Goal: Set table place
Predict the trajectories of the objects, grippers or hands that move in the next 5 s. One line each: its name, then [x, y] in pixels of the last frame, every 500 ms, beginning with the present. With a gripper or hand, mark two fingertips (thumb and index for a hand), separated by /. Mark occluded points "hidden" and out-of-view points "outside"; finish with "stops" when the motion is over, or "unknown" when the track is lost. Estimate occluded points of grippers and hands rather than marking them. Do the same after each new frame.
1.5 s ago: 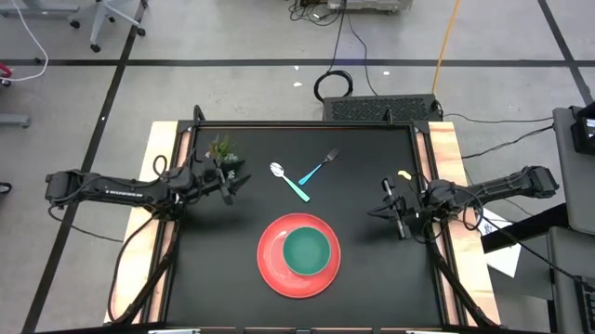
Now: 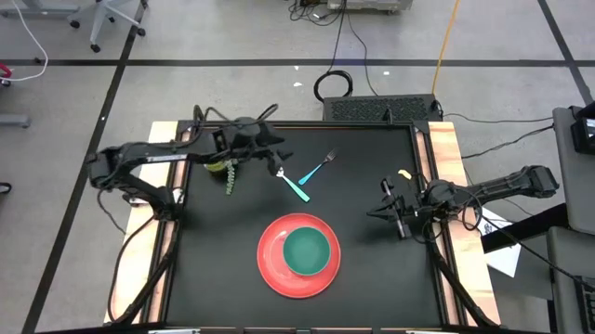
left gripper: [284, 139]/[294, 153] [290, 139]/[299, 145] [303, 144]/[311, 150] [315, 150]/[327, 159] [322, 151]/[335, 159] [322, 154]/[334, 161] [322, 155]/[332, 161] [321, 155]/[333, 161] [320, 156]/[331, 162] [319, 158]/[329, 164] [318, 160]/[327, 166]

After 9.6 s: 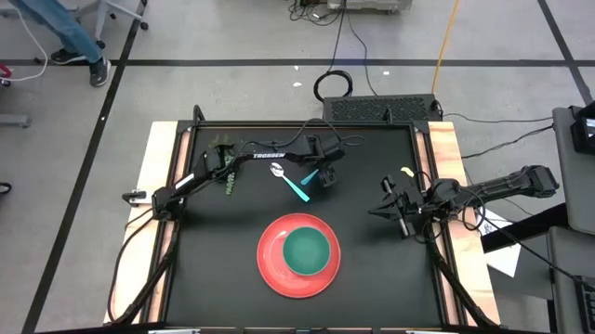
left gripper: [322, 163]/[325, 166] [322, 163]/[325, 166] [321, 163]/[326, 166] [321, 162]/[328, 167] [321, 160]/[331, 165] [322, 158]/[333, 164] [322, 156]/[335, 162] stops

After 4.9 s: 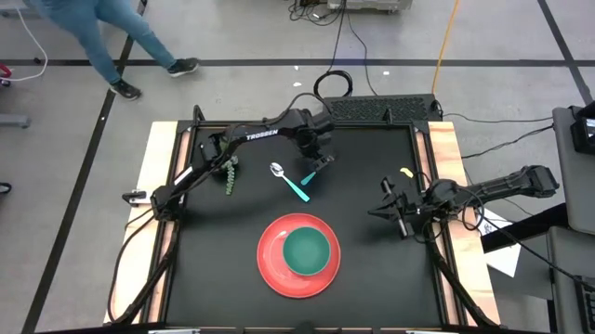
left gripper: [322, 153]/[335, 160] [323, 154]/[336, 160] [323, 155]/[336, 160] [322, 156]/[334, 162] [323, 157]/[335, 163] [328, 154]/[342, 159] [320, 144]/[333, 150] [290, 127]/[300, 135] [265, 130]/[275, 135] [242, 144]/[247, 147] [243, 177]/[244, 180]

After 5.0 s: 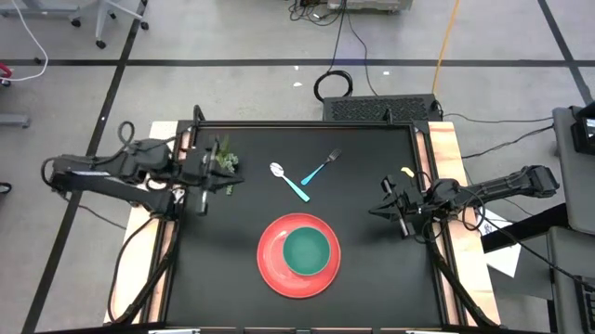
left gripper: [243, 177]/[244, 180] [251, 179]/[251, 182] [253, 185]/[253, 188] [249, 192]/[249, 195] stops
right gripper: [368, 211]/[368, 213] [366, 212]/[366, 215] [366, 212]/[366, 215] [365, 206]/[365, 209] [358, 178]/[356, 182] [349, 159]/[346, 165] [335, 153]/[331, 161] [328, 151]/[331, 160] [324, 150]/[332, 160] stops
human hand: outside outside outside outside outside outside outside [361, 332]/[352, 327] [360, 332]/[349, 322] [366, 326]/[356, 313] [362, 328]/[349, 313]

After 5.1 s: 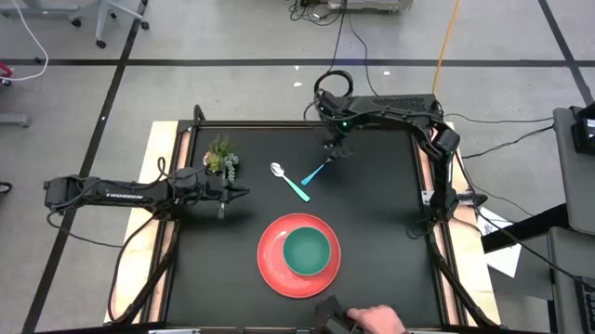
right gripper: [321, 148]/[332, 161] [319, 149]/[331, 161] [319, 154]/[330, 164] [319, 158]/[329, 167] [319, 160]/[329, 169] stops
human hand: [362, 328]/[348, 314] [354, 331]/[341, 319] [347, 332]/[335, 326] [345, 332]/[333, 328] [345, 332]/[333, 328] [345, 332]/[334, 328] [346, 332]/[336, 329] [347, 332]/[338, 331] [348, 332]/[340, 332] [354, 332]/[347, 332] [363, 332]/[356, 332]

